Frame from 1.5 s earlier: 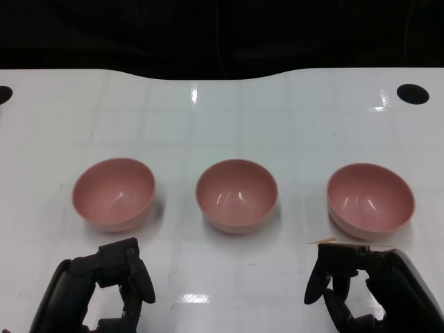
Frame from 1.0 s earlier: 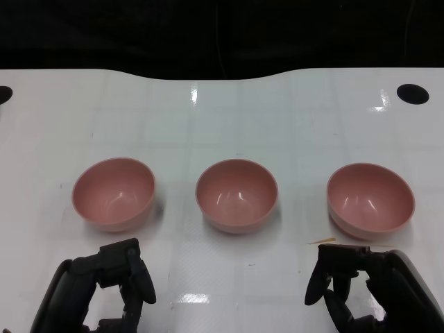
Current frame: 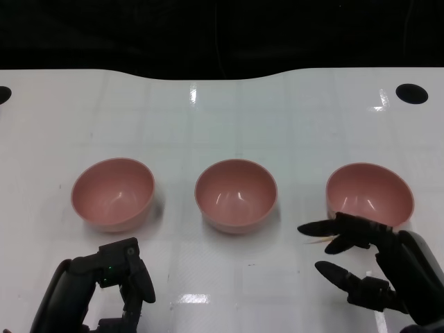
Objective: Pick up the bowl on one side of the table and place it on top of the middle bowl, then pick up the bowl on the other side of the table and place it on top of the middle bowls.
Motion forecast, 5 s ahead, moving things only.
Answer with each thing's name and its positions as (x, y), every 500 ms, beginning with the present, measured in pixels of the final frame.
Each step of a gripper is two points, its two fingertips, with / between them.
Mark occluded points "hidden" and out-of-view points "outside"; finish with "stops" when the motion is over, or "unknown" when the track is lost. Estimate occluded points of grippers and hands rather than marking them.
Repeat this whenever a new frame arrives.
pink bowl: (370, 200) (370, 200) (370, 200) (370, 202) (370, 203) (369, 204) (369, 180) (342, 155) (307, 152) (272, 154) (245, 173)
left gripper: (130, 279)/(152, 302) (130, 276)/(153, 299) (131, 273)/(155, 296) (134, 275)/(157, 297) (136, 276)/(160, 299) (138, 277)/(163, 300) (140, 277)/(164, 299) (142, 272)/(166, 294) (143, 271)/(167, 293) (143, 271)/(169, 293) (146, 274)/(171, 296)
right gripper: (315, 264)/(298, 228) (323, 260)/(313, 202) (332, 257)/(327, 176) (337, 256)/(331, 191) (343, 255)/(335, 207) (346, 250)/(339, 216) (348, 223)/(342, 196) (327, 203)/(321, 178) (299, 200)/(291, 175) (272, 201)/(261, 175) (253, 214)/(236, 188)

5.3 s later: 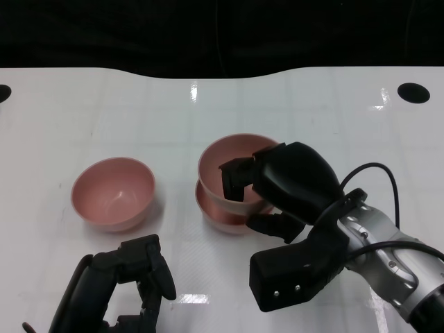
pink bowl: (242, 174) (241, 189) (239, 188) stops
left gripper: (147, 277)/(173, 299) (148, 279)/(175, 300) (150, 280)/(176, 302) (150, 280)/(177, 303) (148, 278)/(175, 300) (144, 274)/(171, 296) (155, 278)/(177, 278) (159, 280)/(174, 244) (140, 270)/(149, 199) (130, 251)/(141, 169) (132, 243)/(146, 173)
right gripper: (246, 222)/(233, 200) (242, 236)/(232, 214) (235, 238)/(214, 195) (234, 239)/(206, 177) (262, 240)/(235, 174) (307, 250)/(279, 221) (335, 265)/(311, 266) (343, 276)/(325, 291) (339, 276)/(322, 291) stops

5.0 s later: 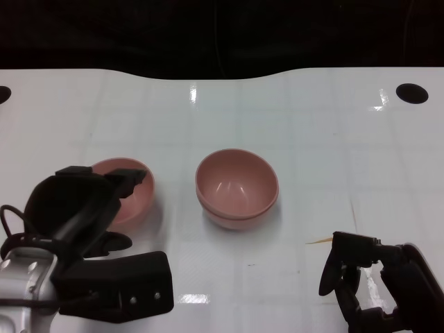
pink bowl: (114, 194) (114, 194) (113, 180) (125, 172) (166, 168) (184, 152) (216, 148) (240, 166) (243, 178) (237, 178) (237, 177)
left gripper: (132, 243)/(146, 173) (121, 243)/(137, 199) (119, 227)/(126, 191) (119, 207)/(121, 185) (128, 184)/(136, 179) (143, 168)/(150, 166) (174, 159)/(180, 157) (201, 178)/(212, 165) (204, 190)/(218, 179) (200, 199)/(227, 162) (196, 215)/(226, 146)
right gripper: (339, 279)/(321, 295) (337, 278)/(320, 294) (333, 278)/(316, 293) (331, 277)/(313, 292) (330, 277)/(312, 291) (328, 278)/(311, 292) (327, 281)/(310, 295) (322, 288)/(304, 302) stops

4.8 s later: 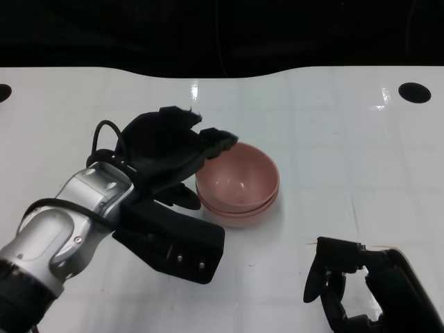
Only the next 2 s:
left gripper: (201, 205)/(237, 139) (189, 229)/(210, 157) (177, 253)/(183, 175) (158, 266)/(163, 210) (128, 264)/(153, 272)
right gripper: (323, 287)/(306, 302) (324, 286)/(306, 300) (324, 285)/(307, 299) (328, 283)/(310, 297) (336, 282)/(318, 296)

